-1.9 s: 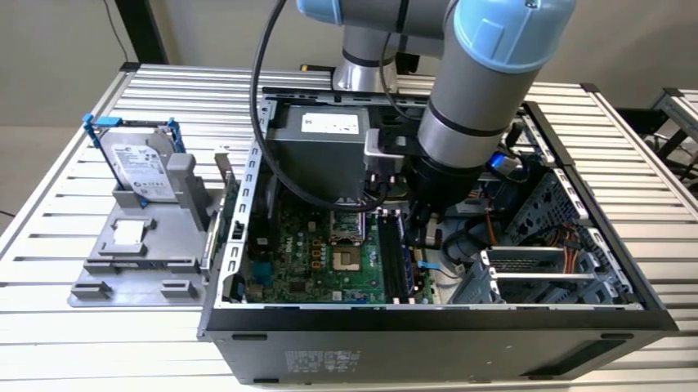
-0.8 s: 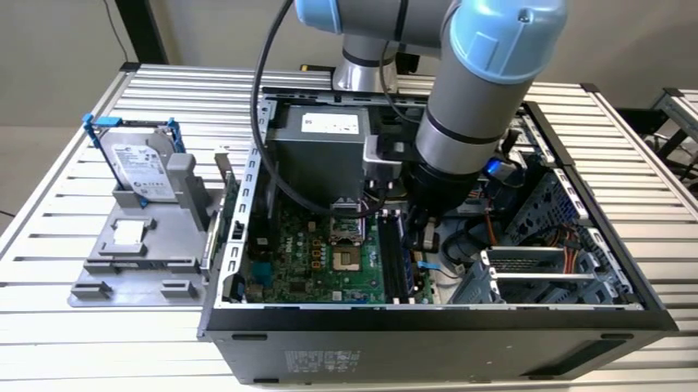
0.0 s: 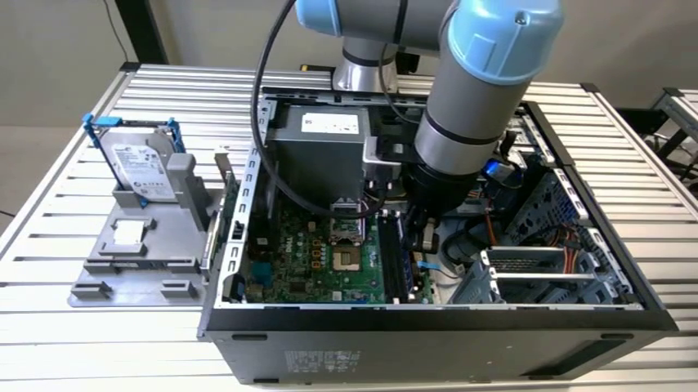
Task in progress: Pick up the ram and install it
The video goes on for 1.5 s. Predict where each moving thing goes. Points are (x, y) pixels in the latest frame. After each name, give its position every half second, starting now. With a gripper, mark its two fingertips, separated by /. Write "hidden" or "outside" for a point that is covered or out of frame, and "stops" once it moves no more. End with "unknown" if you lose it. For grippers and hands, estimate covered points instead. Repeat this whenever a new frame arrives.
gripper: (408, 246)/(408, 246) (411, 238)/(411, 238) (415, 229)/(415, 229) (418, 221)/(418, 221)

